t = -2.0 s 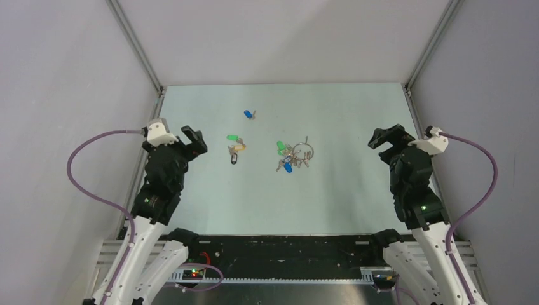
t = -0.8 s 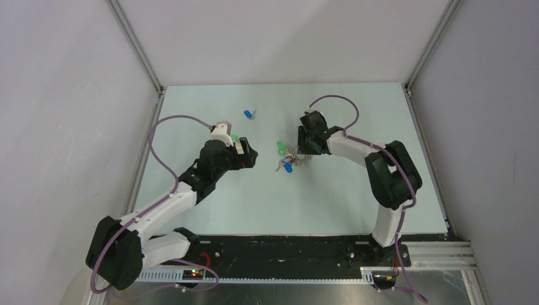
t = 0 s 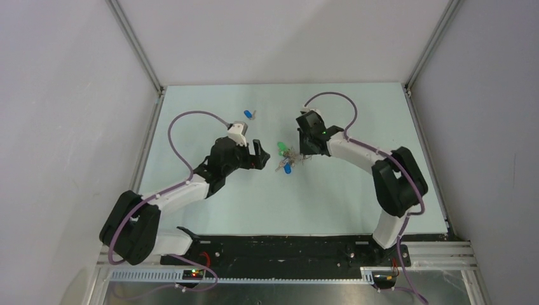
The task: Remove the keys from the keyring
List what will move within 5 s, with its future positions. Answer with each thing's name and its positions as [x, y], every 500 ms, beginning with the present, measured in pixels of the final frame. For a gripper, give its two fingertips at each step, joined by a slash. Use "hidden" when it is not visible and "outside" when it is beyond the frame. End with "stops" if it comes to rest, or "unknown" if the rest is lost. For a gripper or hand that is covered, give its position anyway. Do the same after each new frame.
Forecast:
large metal keyring with keys: [299, 153] [304, 158] [311, 151] [314, 145] [315, 145] [316, 145] [312, 153] [283, 170] [266, 169] [251, 167] hidden
key with blue tag: [289, 166] [294, 168] [306, 162] [308, 161] [309, 160] [308, 159] [297, 156] [271, 156] [259, 155] [253, 156] hidden
key with green tag: [284, 149] [296, 158] [310, 158] [312, 156] [313, 157] [314, 157] [308, 164] [283, 182] [265, 179] [244, 174] hidden
robot's left gripper: [250, 152]/[269, 155] [265, 154]/[279, 163] [278, 156]/[288, 171] [296, 148]/[303, 164] [304, 155]/[306, 164] [308, 156]/[309, 158] [294, 155]/[294, 155] [271, 153]/[271, 153] [259, 153]/[259, 153] [255, 152]/[255, 152] [237, 147]/[237, 147]
robot's right gripper: [305, 151]/[305, 151] [308, 142]/[308, 142] [315, 129]/[315, 129] [320, 120]/[320, 120] [320, 121]/[320, 121] [320, 121]/[320, 121] [337, 134]/[337, 134] [316, 150]/[326, 149] [287, 162]/[296, 153] [281, 163]/[286, 154] [281, 153]/[287, 145]

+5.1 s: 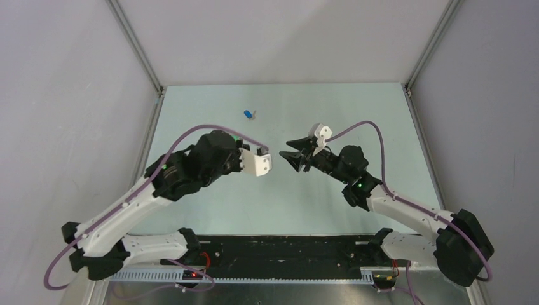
large metal keyring with keys: hidden hidden [267, 138] [284, 162] [282, 156] [282, 165] [284, 166] [285, 157] [285, 153] [288, 153] [300, 148]
key with blue tag: hidden hidden [259, 121] [272, 131] [275, 133] [275, 134] [275, 133] [273, 132] [270, 132] [277, 142] [284, 151]
key with green tag: hidden hidden hidden [288, 179] [280, 166] [282, 179] [287, 186] [286, 173] [281, 163] [284, 165] [297, 156]
robot's left gripper: [232, 142]/[232, 142] [241, 128]/[241, 128] [265, 122]/[265, 122] [277, 134]/[277, 134] [279, 136]/[279, 136] [279, 136]/[279, 136] [279, 136]/[279, 136] [277, 134]/[277, 134] [275, 135]/[275, 135] [277, 139]/[277, 139] [291, 158]/[291, 158]
robot's right gripper: [280, 151]/[286, 142] [275, 156]/[280, 144] [287, 149]/[293, 132] [280, 154]/[283, 132] [275, 157]/[275, 142] [275, 156]/[275, 151] [275, 153]/[275, 151] [281, 140]/[281, 139] [281, 139]/[281, 139] [281, 141]/[281, 141] [292, 133]/[293, 133]

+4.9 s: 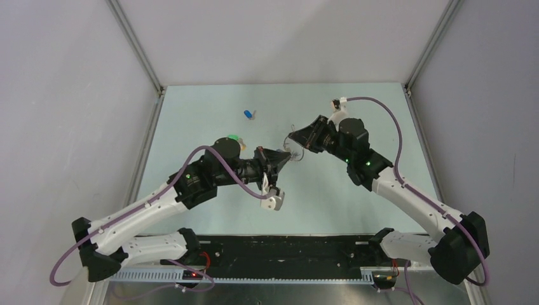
large metal keyring with keys: [294, 148] [317, 147] [347, 152] [347, 152] [336, 146] [304, 152] [302, 141] [303, 136] [303, 140] [304, 151] [294, 161]
key with blue tag: [286, 155] [278, 141] [274, 145] [268, 143] [264, 142] [264, 142] [264, 142] [264, 142] [264, 142] hidden hidden
key with green tag: [293, 156] [310, 158] [336, 163] [338, 165] [337, 158] [297, 177] [297, 166] [302, 151] [301, 156] [295, 154] [284, 161]
robot's left gripper: [290, 156]/[290, 156] [280, 140]/[280, 140] [275, 142]/[275, 142] [266, 134]/[269, 134] [262, 123]/[282, 132] [274, 149]/[286, 172] [282, 151]/[289, 173] [294, 152]/[297, 166] [299, 154]/[299, 154] [294, 152]/[294, 152] [284, 159]/[284, 159]
robot's right gripper: [290, 135]/[291, 135] [319, 132]/[320, 132] [352, 131]/[354, 131] [354, 134]/[355, 135] [330, 134]/[331, 134] [302, 132]/[302, 131] [299, 123]/[300, 122] [299, 118]/[299, 118] [301, 117]/[301, 116] [318, 123]/[322, 122] [309, 145]/[319, 137]

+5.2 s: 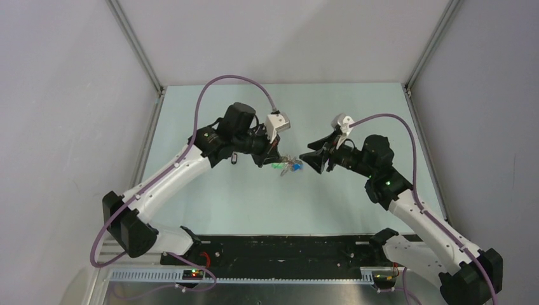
large metal keyring with keys: [290, 164] [281, 173] [274, 170] [275, 166] [279, 163] [286, 154] [289, 147] [289, 147] [291, 147] [287, 152] [275, 167]
key with green tag: [279, 164] [270, 166] [266, 163] [268, 164] [272, 166] [272, 159] [273, 152] [275, 153] [275, 148] [272, 149] [265, 150]
robot's left gripper: [281, 159]/[281, 159] [272, 162]/[272, 162] [269, 158]/[269, 158] [269, 158]/[269, 158] [269, 157]/[271, 162] [256, 148]/[265, 159] [262, 145]/[276, 163] [271, 147]/[282, 164] [274, 151]/[274, 151] [270, 150]/[270, 150] [265, 152]/[265, 152]
robot's right gripper: [300, 155]/[308, 145] [285, 171]/[289, 157] [277, 168]/[281, 159] [282, 160]/[282, 160] [287, 155]/[287, 155] [297, 148]/[297, 148] [300, 141]/[300, 141] [301, 141]/[301, 141] [302, 140]/[302, 140] [305, 140]/[305, 140] [295, 151]/[299, 144]

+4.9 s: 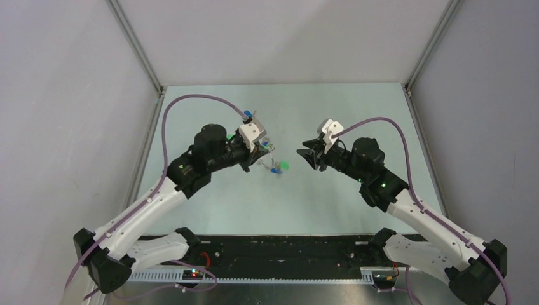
large metal keyring with keys: [274, 164] [280, 174] [267, 176] [260, 171] [269, 166] [267, 167] [271, 167] stops
robot's left gripper: [267, 151]/[267, 151] [262, 155]/[262, 155] [258, 148]/[258, 148] [255, 144]/[255, 144] [256, 143]/[256, 143] [258, 144]/[258, 144] [258, 144]/[258, 144] [259, 145]/[259, 145] [260, 145]/[260, 145] stops
robot's right gripper: [297, 150]/[302, 143] [286, 158]/[288, 152] [275, 160]/[278, 151] [272, 159]/[274, 149] [267, 162]/[270, 149] [262, 160]/[264, 148] [261, 160]/[262, 151] [260, 164]/[262, 152] [266, 164]/[266, 151] [265, 163]/[265, 153] [264, 162]/[264, 156]

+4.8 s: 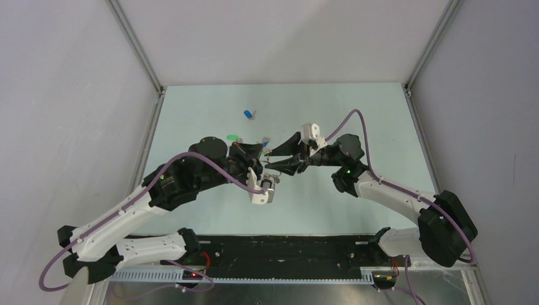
large metal keyring with keys: [271, 168] [273, 168] [272, 168] [273, 168] [273, 168] [273, 164] [280, 157] [312, 145] [333, 142] [337, 143] [258, 145]
key with green tag: [264, 151] [265, 152] [266, 152] [266, 152] [266, 152] [266, 155] [272, 162] [264, 149] [262, 148] [262, 155] [262, 155]
robot's left gripper: [263, 147]/[263, 147] [264, 148]/[264, 148] [264, 148]/[264, 148] [264, 148]/[264, 148] [264, 148]/[264, 148] [262, 146]/[262, 146] [272, 163]/[272, 163] [270, 148]/[270, 148] [261, 144]/[261, 144] [248, 143]/[267, 145] [180, 126]/[203, 115]
robot's right gripper: [265, 164]/[264, 154] [264, 162]/[264, 156] [263, 166]/[263, 158] [263, 164]/[263, 160] [264, 162]/[264, 160] [265, 153]/[266, 151] [274, 140]/[275, 140] [306, 125]/[307, 125] [336, 123]/[338, 123] [337, 131]/[338, 131] [255, 139]/[256, 139]

